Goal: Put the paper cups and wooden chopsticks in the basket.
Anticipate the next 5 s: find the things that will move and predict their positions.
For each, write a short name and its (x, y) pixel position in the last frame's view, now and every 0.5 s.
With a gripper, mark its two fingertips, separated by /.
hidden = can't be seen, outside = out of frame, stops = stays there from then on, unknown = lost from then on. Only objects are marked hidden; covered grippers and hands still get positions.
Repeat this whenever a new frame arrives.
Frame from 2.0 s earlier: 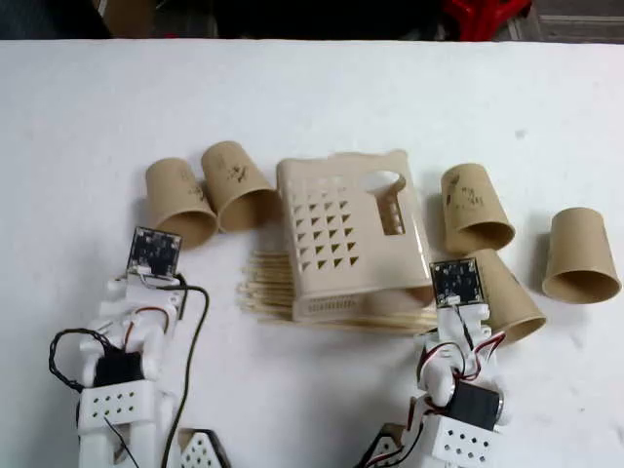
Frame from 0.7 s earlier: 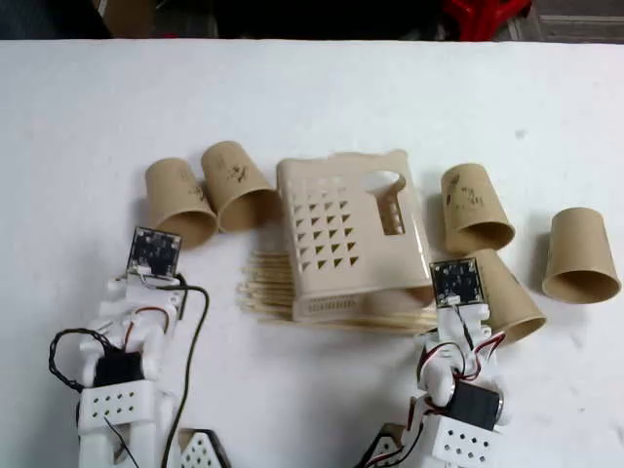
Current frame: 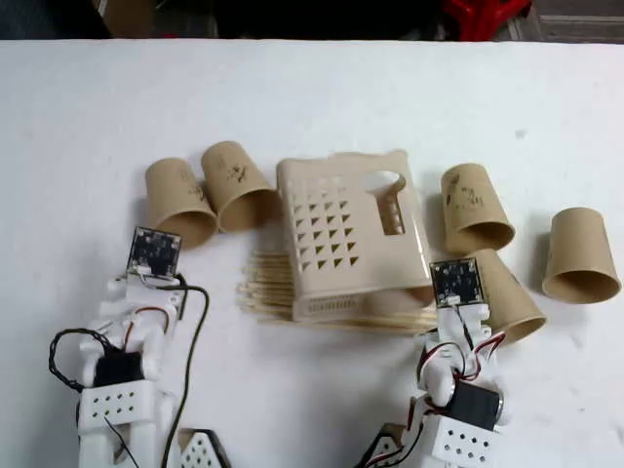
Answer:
right gripper: (452, 312)/(462, 311) (452, 312)/(462, 311) (452, 312)/(462, 311) (452, 312)/(462, 311) (452, 312)/(462, 311) (453, 312)/(463, 311) (455, 311)/(465, 310) (462, 313)/(472, 312) (438, 277)/(457, 271) (406, 232)/(436, 218) (380, 195)/(418, 176)

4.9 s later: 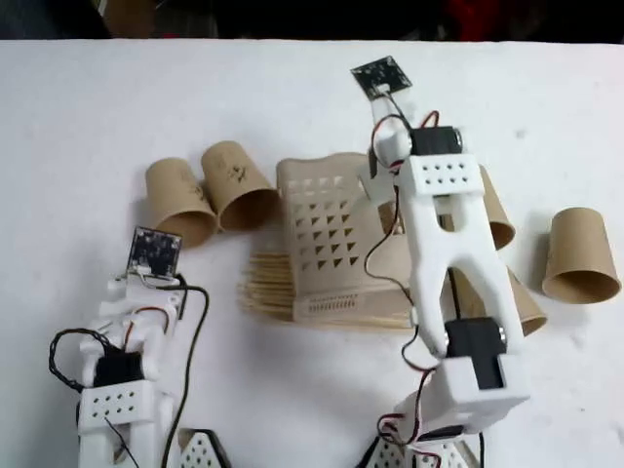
beige plastic basket: (353, 235) (345, 239) (332, 226) (327, 181) (334, 155) (336, 125) (336, 115) (334, 125) (327, 137) (319, 179) (312, 186)
brown paper cup: (179, 202) (170, 203) (149, 206) (134, 208) stops
brown paper cup: (239, 187) (230, 191) (217, 198) stops
left gripper: (156, 289)/(146, 287) (156, 289)/(146, 287) (156, 289)/(146, 287) (156, 289)/(146, 287) (156, 289)/(146, 287) (156, 289)/(146, 287) (156, 289)/(146, 287) (156, 289)/(146, 287) (156, 289)/(146, 287) (152, 289)/(143, 285) (136, 277)/(122, 272)
right gripper: (381, 195)/(419, 176) (375, 196)/(407, 179) (375, 182)/(398, 168) (386, 138)/(407, 129) (394, 121)/(414, 115) (387, 101)/(406, 97) (387, 89)/(406, 83) (385, 97)/(404, 92) (385, 100)/(405, 94) (373, 131)/(394, 120) (360, 130)/(383, 113)

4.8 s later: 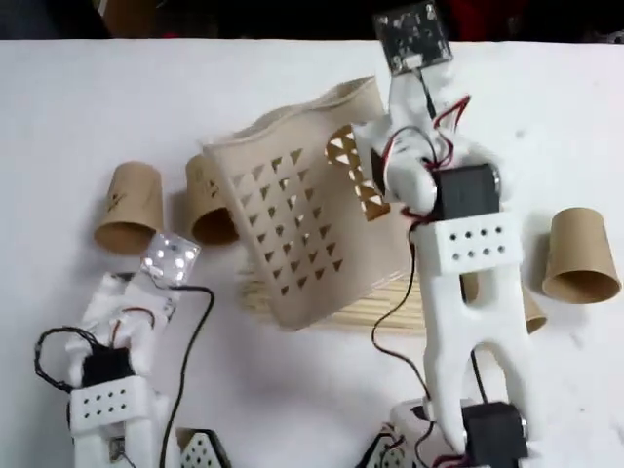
beige plastic basket: (314, 205) (308, 158) (305, 156) (309, 174) (311, 186) (321, 161) (330, 134) stops
left gripper: (150, 290)/(140, 285) (114, 258)/(95, 252) (177, 150)/(122, 144) (242, 117)/(189, 114) (277, 141)/(236, 130) (283, 145)/(260, 136) (284, 142)/(276, 137) (287, 143)/(271, 137) (274, 128)/(253, 121) (233, 149)/(211, 138) (228, 219)/(207, 204)
right gripper: (366, 150)/(388, 136) (352, 99)/(374, 80) (357, 106)/(378, 90) (362, 128)/(382, 114) (366, 146)/(385, 130) (376, 157)/(399, 147) (389, 184)/(414, 177) (411, 254)/(434, 244) (458, 259)/(483, 251) (511, 302)/(581, 276) (548, 299)/(603, 275)

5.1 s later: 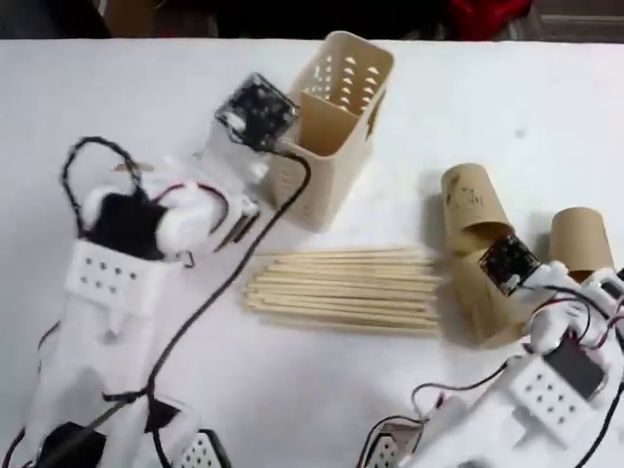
brown paper cup: (581, 256) (581, 256) (584, 252) (588, 248) (591, 244) (456, 157) (366, 99) (360, 97) (354, 95) (344, 81) (341, 76)
left gripper: (229, 235)/(209, 219) (242, 256)/(222, 240) (243, 257)/(223, 240) (244, 258)/(224, 241) (246, 258)/(225, 241) (229, 246)/(208, 235) (219, 239)/(198, 232) stops
right gripper: (555, 295)/(603, 273) (565, 290)/(608, 267) (573, 285)/(606, 267) (580, 280)/(603, 267) (588, 275)/(601, 267) (476, 185)/(490, 180) (401, 122)/(415, 118) (392, 112)/(405, 110) (383, 103)/(395, 101) (370, 87)/(381, 86) (359, 88)/(375, 83)

